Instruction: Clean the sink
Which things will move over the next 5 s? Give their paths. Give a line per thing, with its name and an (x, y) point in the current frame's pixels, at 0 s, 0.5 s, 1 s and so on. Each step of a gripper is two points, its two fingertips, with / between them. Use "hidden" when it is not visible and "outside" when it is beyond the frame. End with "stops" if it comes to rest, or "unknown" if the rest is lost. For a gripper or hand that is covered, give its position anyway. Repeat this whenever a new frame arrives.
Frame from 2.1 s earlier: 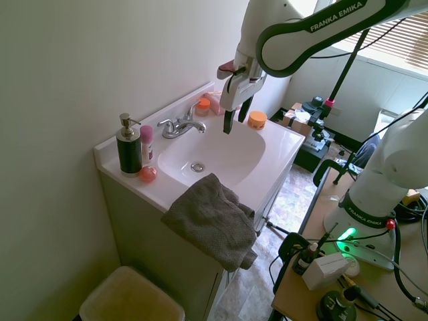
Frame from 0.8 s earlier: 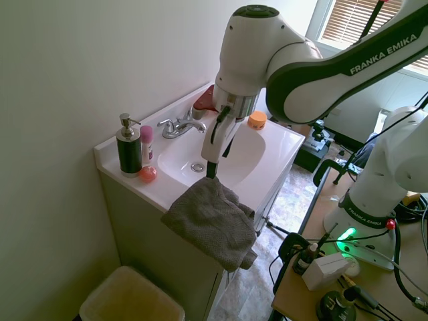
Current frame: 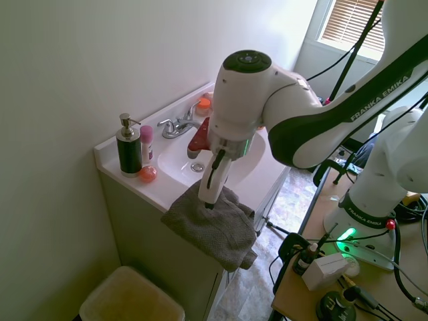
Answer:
gray towel: (212, 221) (212, 221) (213, 219) (213, 211) (215, 207) (213, 202) (210, 194) (214, 187) (220, 179) (225, 172) (231, 163)
gripper: (221, 185)/(209, 210) (220, 197)/(209, 222) (218, 196)/(207, 221) (217, 191)/(208, 212) (216, 194)/(211, 205) (211, 190)/(210, 192) (208, 181)/(207, 182) (210, 183)/(209, 184) (220, 182)/(219, 183) (226, 174)/(225, 174) (231, 162)/(230, 163)

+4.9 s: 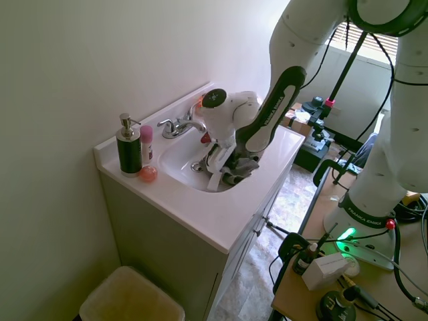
gray towel: (230, 165) (232, 156) (227, 155) (215, 166) (203, 174) (201, 175) (199, 176) (196, 176) (195, 177) (202, 187) (209, 198)
gripper: (230, 164)/(229, 165) (231, 154)/(230, 155) (225, 154)/(225, 154) (212, 167)/(211, 168) (201, 175)/(200, 176) (198, 178)/(197, 179) (194, 182)/(193, 182) (190, 184)/(189, 184) (194, 182)/(193, 182) (211, 188)/(210, 188) (219, 190)/(218, 191)

